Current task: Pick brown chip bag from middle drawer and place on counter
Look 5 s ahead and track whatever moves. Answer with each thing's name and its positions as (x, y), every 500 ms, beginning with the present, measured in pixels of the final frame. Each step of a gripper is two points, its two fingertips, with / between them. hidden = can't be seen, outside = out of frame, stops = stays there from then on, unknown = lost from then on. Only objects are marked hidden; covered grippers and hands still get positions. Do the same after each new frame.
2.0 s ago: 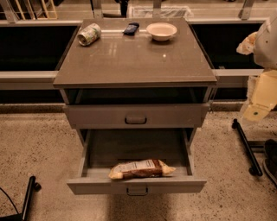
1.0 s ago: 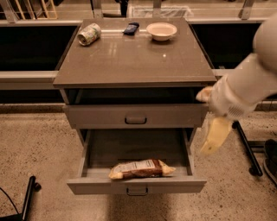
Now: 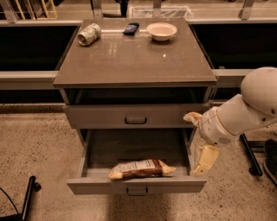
brown chip bag: (142, 169) (142, 169) (142, 169) (142, 169) (141, 169) (141, 170) (141, 170) (141, 169) (152, 160) (169, 148) (180, 125)
robot gripper: (184, 118)/(194, 174) (160, 128)/(169, 175) (141, 145)/(146, 174) (137, 156)/(141, 179) (134, 162)/(138, 180) (132, 165)/(135, 179) (130, 167)/(132, 172) (131, 164)/(133, 169) (146, 153)/(148, 157) (168, 136)/(170, 142) (180, 109)/(181, 116)

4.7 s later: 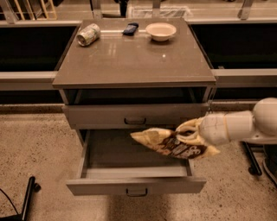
brown chip bag: (174, 143) (183, 115) (191, 87) (195, 65) (188, 57) (167, 36) (150, 31) (142, 34) (139, 43) (135, 50) (133, 53)
robot gripper: (176, 130)/(177, 136) (182, 99)/(183, 105) (188, 67)/(190, 74) (190, 43)/(191, 50) (182, 35)/(184, 42) (159, 12)/(162, 20) (144, 8)/(146, 16) (134, 13)/(137, 19) (127, 28)/(130, 34) (121, 40)/(124, 45) (119, 44)/(122, 49)

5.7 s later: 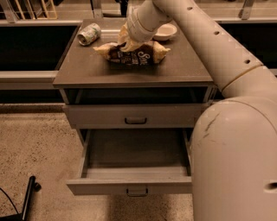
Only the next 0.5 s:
robot gripper: (118, 44)/(121, 49) (115, 28)/(129, 63)

